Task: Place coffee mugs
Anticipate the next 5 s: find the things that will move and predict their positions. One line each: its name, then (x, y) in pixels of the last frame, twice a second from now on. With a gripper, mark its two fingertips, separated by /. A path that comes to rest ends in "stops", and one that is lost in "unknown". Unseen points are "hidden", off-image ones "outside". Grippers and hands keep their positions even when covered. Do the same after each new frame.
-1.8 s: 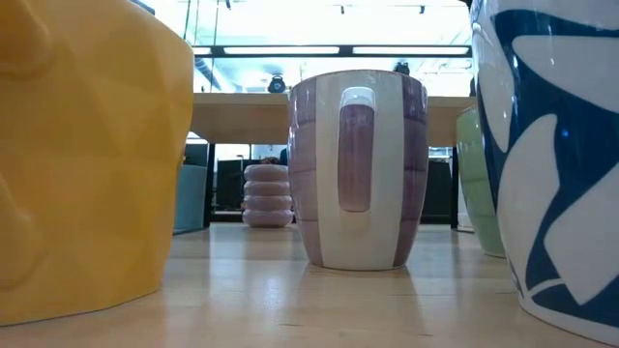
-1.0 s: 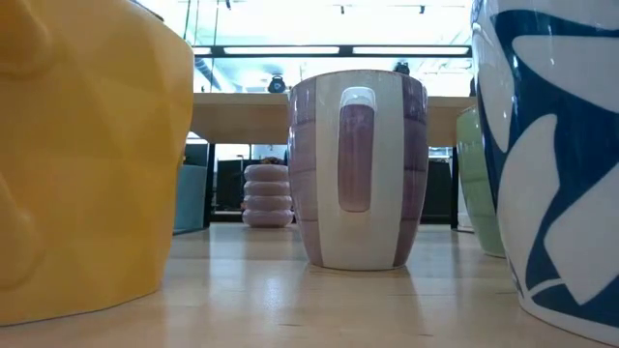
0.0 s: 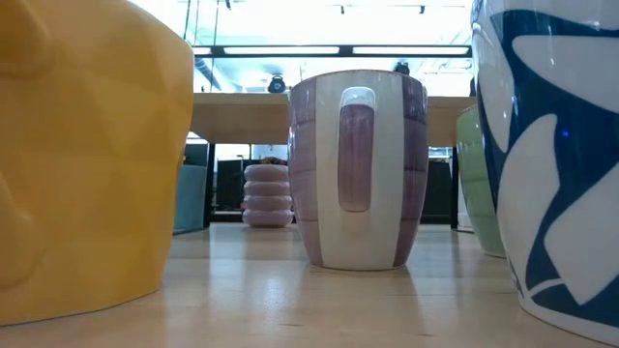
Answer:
dark green speckled mug: hidden hidden hidden hidden hidden hidden hidden hidden (441, 40) (420, 49) (406, 57)
right gripper: outside outside outside outside outside outside outside outside outside (419, 32)/(423, 30) (422, 42)/(427, 42)

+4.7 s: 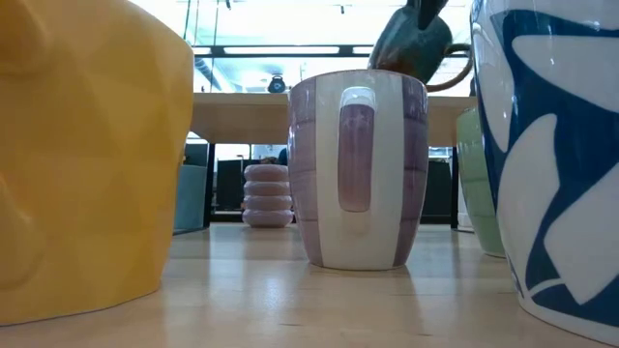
dark green speckled mug: (411, 52) (402, 60) (398, 64) (401, 66) (395, 69) (389, 68) (387, 69) (387, 69) (387, 69) (387, 69) (395, 71)
right gripper: (419, 32)/(423, 30) (424, 49)/(430, 51) (428, 60)/(436, 62) (431, 64)/(441, 68) (420, 65)/(433, 70) (410, 58)/(429, 65) (405, 34)/(422, 38) (396, 10)/(400, 12) (388, 33)/(392, 32) (389, 56)/(390, 56) (398, 63)/(398, 62)

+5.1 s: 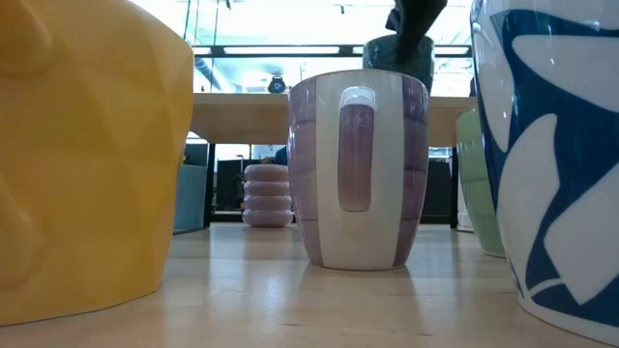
dark green speckled mug: (398, 72) (423, 62) (420, 63) (418, 65) (428, 57) (430, 70) (428, 81) stops
right gripper: (399, 64)/(400, 63) (427, 51)/(432, 49) (425, 53)/(430, 51) (423, 55)/(427, 53) (433, 47)/(439, 44) (437, 61)/(442, 59) (437, 73)/(442, 72) (437, 77)/(442, 76) (438, 76)/(444, 75) (435, 72)/(443, 70) (430, 58)/(437, 53)

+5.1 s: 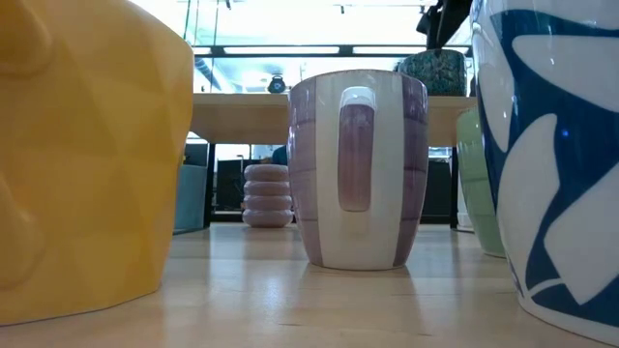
right gripper: (428, 55)/(436, 49) (428, 27)/(431, 29) outside outside outside outside outside outside outside outside outside

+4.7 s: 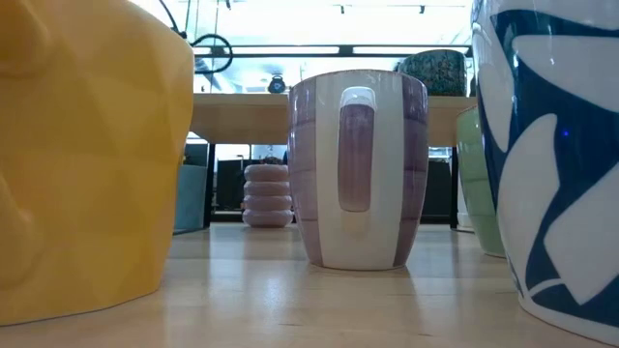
light blue mug: (180, 198) (170, 196) (198, 151) (225, 105) (255, 65) (291, 49) (320, 46) (340, 63) (353, 74) (360, 79) (361, 80)
left gripper: outside outside outside outside (241, 47)/(244, 45) (271, 30)/(275, 28) (298, 29)/(303, 27) (319, 52)/(324, 49) (332, 67)/(337, 63) (339, 74)/(343, 71) (340, 75)/(346, 71)

